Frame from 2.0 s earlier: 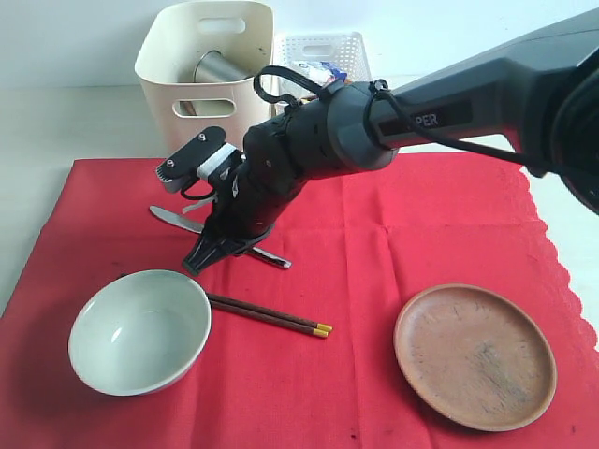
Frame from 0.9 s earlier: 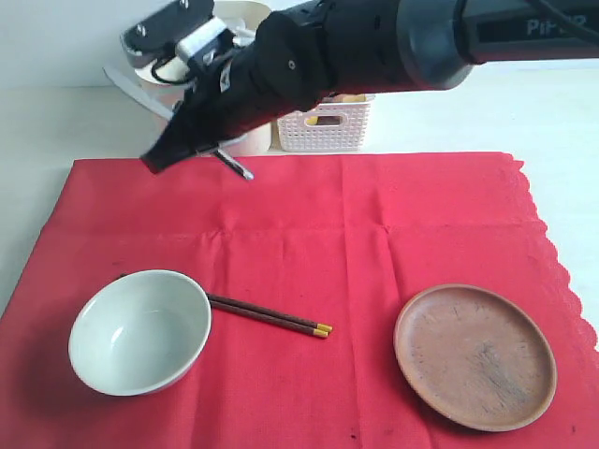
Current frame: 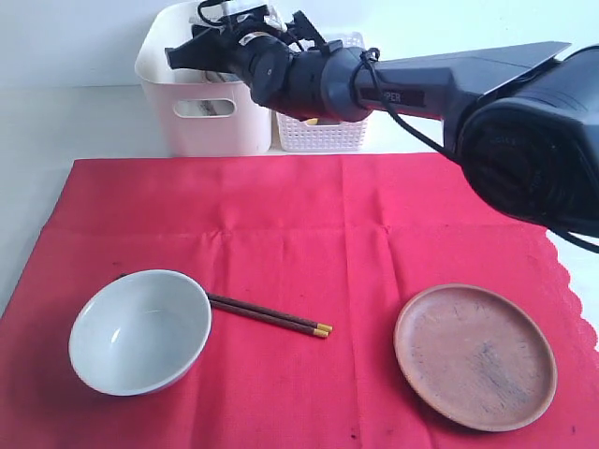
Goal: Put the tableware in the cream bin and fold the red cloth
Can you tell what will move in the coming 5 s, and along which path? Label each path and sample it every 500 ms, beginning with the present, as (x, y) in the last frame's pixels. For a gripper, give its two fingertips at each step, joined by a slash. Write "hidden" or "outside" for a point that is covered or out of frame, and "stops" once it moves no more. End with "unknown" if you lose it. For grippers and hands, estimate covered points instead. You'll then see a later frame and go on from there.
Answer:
white bowl: (139, 332) (139, 332) (139, 332) (139, 332) (139, 332) (139, 332) (139, 332) (119, 290) (140, 123) (173, 37) (199, 80)
robot's right gripper: (198, 30)/(234, 23) outside (185, 23)/(185, 23) (143, 207)/(144, 207) (164, 286)/(208, 258) (159, 319)/(208, 293) (175, 312)/(191, 304) (163, 275)/(168, 273) (195, 67)/(200, 66) (218, 16)/(222, 16) (206, 40)/(239, 40)

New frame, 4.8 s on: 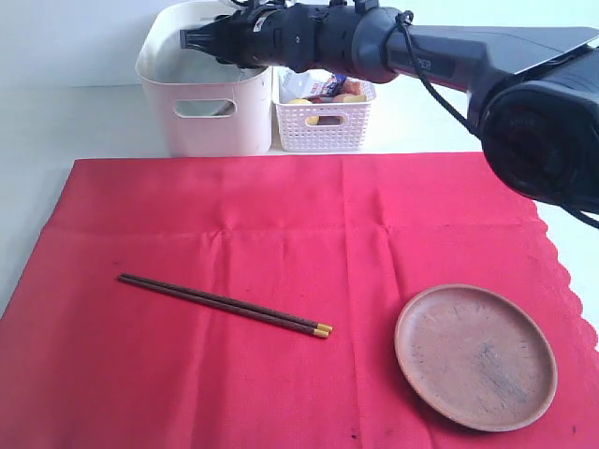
white bowl: (198, 77) (199, 84) (200, 92) (201, 99) stops
robot's right gripper: (214, 40)/(233, 41) (250, 4)/outside (368, 78)/(368, 78) (276, 223)/(276, 223) (214, 298)/(222, 273) (221, 315)/(231, 285) (226, 314)/(230, 301) (224, 289)/(224, 289) (213, 293)/(227, 268) (211, 328)/(226, 301) (216, 307)/(217, 305)

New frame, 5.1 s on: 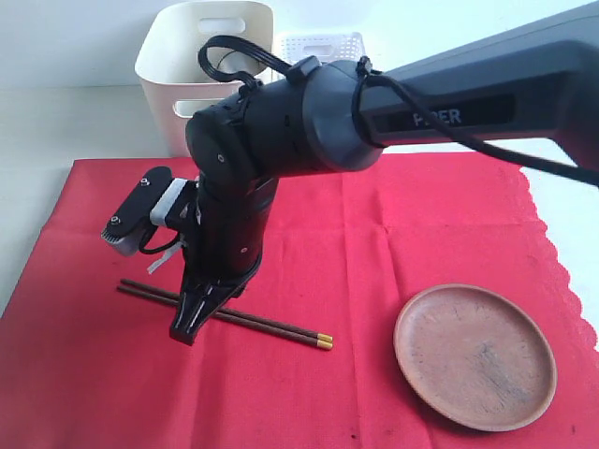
pair of dark chopsticks: (226, 313) (226, 313) (227, 313) (229, 291) (226, 195) (205, 43) (204, 37) (211, 62) stops
brown wooden plate: (475, 357) (475, 357) (475, 357) (475, 357) (475, 357) (475, 357) (475, 357) (475, 357) (475, 357) (461, 356) (421, 354)
robot's right gripper: (213, 300)/(214, 299) (202, 324)/(221, 294) (209, 326)/(215, 315) (210, 304)/(213, 299) (214, 214)/(216, 209) outside outside outside (465, 115)/(466, 114) (524, 319)/(546, 293) (455, 308)/(484, 279)

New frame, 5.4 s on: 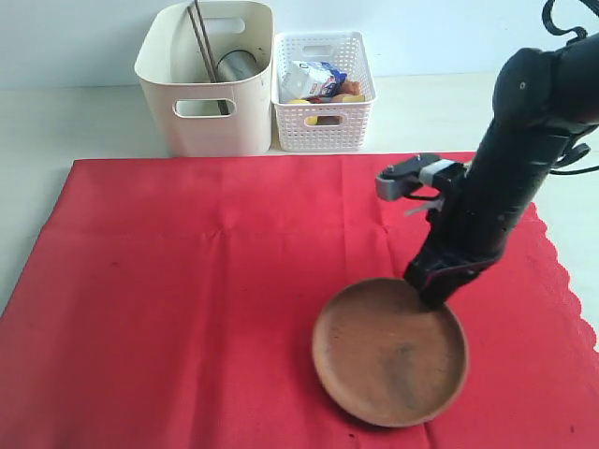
brown wooden plate: (389, 352) (285, 264) (286, 268) (288, 268) (290, 265) (293, 265) (292, 264) (284, 252) (253, 161) (206, 37) (214, 86)
robot's right gripper: (437, 309)/(442, 305) (331, 226)/(335, 226) (332, 235)/(335, 234) (333, 234)/(337, 233) (336, 234)/(345, 236) (330, 232)/(355, 235) (327, 238)/(351, 241) (332, 235)/(338, 236) (304, 148)/(309, 150) (253, 13)/(257, 17) (243, 26)/(264, 44)

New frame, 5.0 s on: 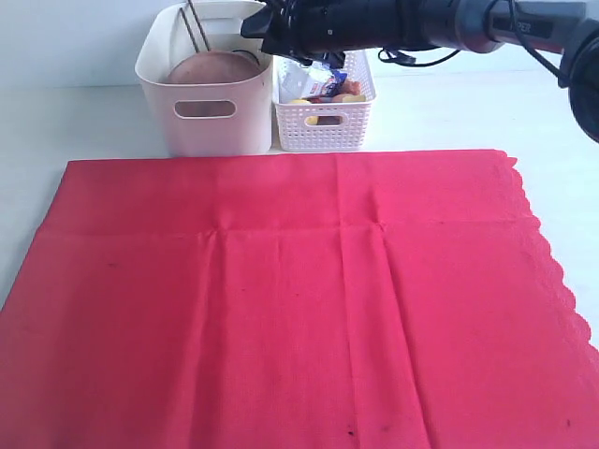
robot's left gripper: outside outside outside outside outside outside outside outside outside (65, 159)/(65, 159) (104, 213)/(154, 216)
robot's right gripper: (243, 26)/(264, 44) (288, 27)/(288, 27) (355, 69)/(355, 69) (448, 56)/(449, 56) (456, 37)/(457, 37) outside (541, 43)/(542, 43) (504, 97)/(504, 97) (412, 181)/(412, 181) (356, 206)/(356, 206) (357, 199)/(358, 199)

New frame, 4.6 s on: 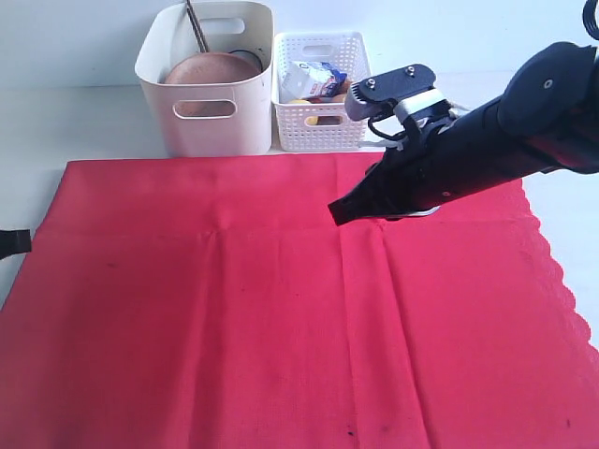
red cloth: (296, 309) (295, 309) (278, 309) (253, 307) (250, 303) (253, 303) (264, 308) (285, 318) (303, 327) stops
robot's left gripper: (80, 181)/(90, 180) (124, 215)/(158, 219) (130, 214)/(132, 215) (92, 191)/(94, 192) (143, 138)/(145, 139) (188, 139)/(190, 139) (310, 107)/(312, 108) (450, 179)/(452, 181) (509, 236)/(511, 238) (430, 152)/(432, 154) (487, 206)/(524, 244)
robot's right gripper: (356, 205)/(357, 205) (357, 199)/(358, 199) (355, 211)/(355, 211) (291, 263)/(291, 263) (279, 292)/(279, 292) (368, 164)/(368, 163) (459, 41)/(460, 40) (500, 33)/(501, 33) (498, 30)/(499, 30) (489, 26)/(489, 26) (483, 25)/(483, 25)

